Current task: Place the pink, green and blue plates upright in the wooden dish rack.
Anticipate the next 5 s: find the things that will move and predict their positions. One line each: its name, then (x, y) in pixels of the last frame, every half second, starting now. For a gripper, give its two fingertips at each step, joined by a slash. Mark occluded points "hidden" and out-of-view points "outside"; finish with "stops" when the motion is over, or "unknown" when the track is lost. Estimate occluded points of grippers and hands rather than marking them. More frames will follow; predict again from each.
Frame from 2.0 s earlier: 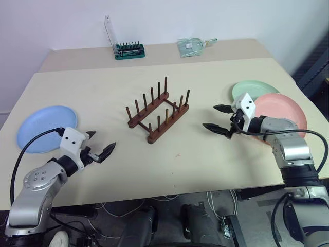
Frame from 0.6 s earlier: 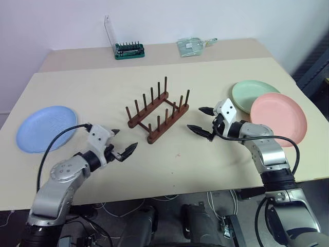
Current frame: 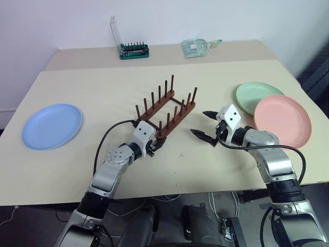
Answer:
wooden dish rack: (166, 110) (185, 113) (196, 116) (197, 115) (196, 109) (193, 99) stops
pink plate: (280, 120) (280, 120) (280, 120) (280, 120) (280, 120) (280, 120) (280, 120) (280, 102) (281, 84) (251, 65) (237, 69)
left gripper: (156, 130)/(167, 138) (168, 133)/(174, 140) (172, 130)/(177, 139) (158, 141)/(159, 143) (178, 129)/(180, 130) (167, 118)/(168, 119) (194, 133)/(195, 135) (196, 136)/(198, 138) (198, 139)/(200, 141) (191, 133)/(193, 134) (185, 129)/(187, 131)
right gripper: (202, 112)/(190, 130) (215, 119)/(201, 135) (230, 121)/(214, 137) (225, 138)/(223, 141) (217, 125)/(215, 127) (213, 114)/(212, 116) (265, 108)/(246, 121) (263, 106)/(252, 114) (260, 103)/(258, 107) (246, 77)/(239, 80) (237, 69)/(232, 71)

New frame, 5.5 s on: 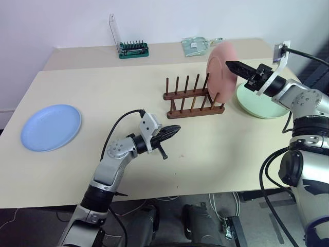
green plate: (260, 98) (260, 98) (260, 98) (266, 93) (270, 95) (268, 95) (274, 88) (265, 51) (223, 28) (199, 58) (199, 68)
left gripper: (179, 126)/(181, 127) (181, 128)/(182, 130) (183, 128)/(185, 130) (182, 130)/(184, 131) (184, 131)/(186, 132) (184, 131)/(186, 133) (183, 131)/(184, 132) (178, 130)/(180, 131) (170, 129)/(172, 131) (166, 127)/(171, 131) (163, 119)/(175, 129)
right gripper: (228, 61)/(225, 63) (272, 67)/(255, 74) (253, 97)/(238, 107) (253, 99)/(246, 105) (269, 77)/(266, 80) (259, 99)/(252, 106) (258, 96)/(255, 99) (254, 57)/(251, 60) (226, 29)/(223, 31) (207, 53)/(202, 56) (211, 46)/(202, 53)

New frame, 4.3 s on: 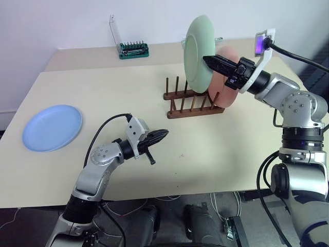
green plate: (199, 54) (199, 64) (199, 75) (199, 79) stops
blue plate: (50, 129) (50, 129) (50, 129) (52, 128) (58, 125) (64, 122) (113, 73) (140, 57) (146, 51) (156, 42) (164, 59)
left gripper: (168, 130)/(169, 131) (165, 122)/(173, 130) (162, 114)/(177, 128) (122, 98)/(138, 108) (87, 118)/(95, 125) (51, 138)/(52, 142) (86, 83)/(87, 86) (109, 62)/(111, 66) (58, 46)/(47, 58) (53, 63)/(35, 71) (93, 90)/(90, 99)
right gripper: (205, 56)/(203, 58) (210, 49)/(202, 55) (214, 42)/(202, 52) (195, 44)/(184, 66) (182, 60)/(173, 82) (169, 76)/(162, 98) (156, 79)/(154, 106) (147, 86)/(149, 100) (147, 80)/(149, 85) (157, 62)/(151, 66) (161, 62)/(156, 64)

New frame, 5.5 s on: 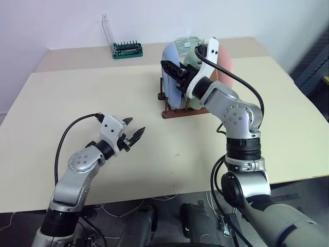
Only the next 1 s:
left gripper: (133, 118)/(145, 127) (131, 115)/(144, 124) (125, 113)/(138, 122)
right gripper: (165, 61)/(160, 62) (186, 38)/(168, 54) (205, 33)/(186, 53)

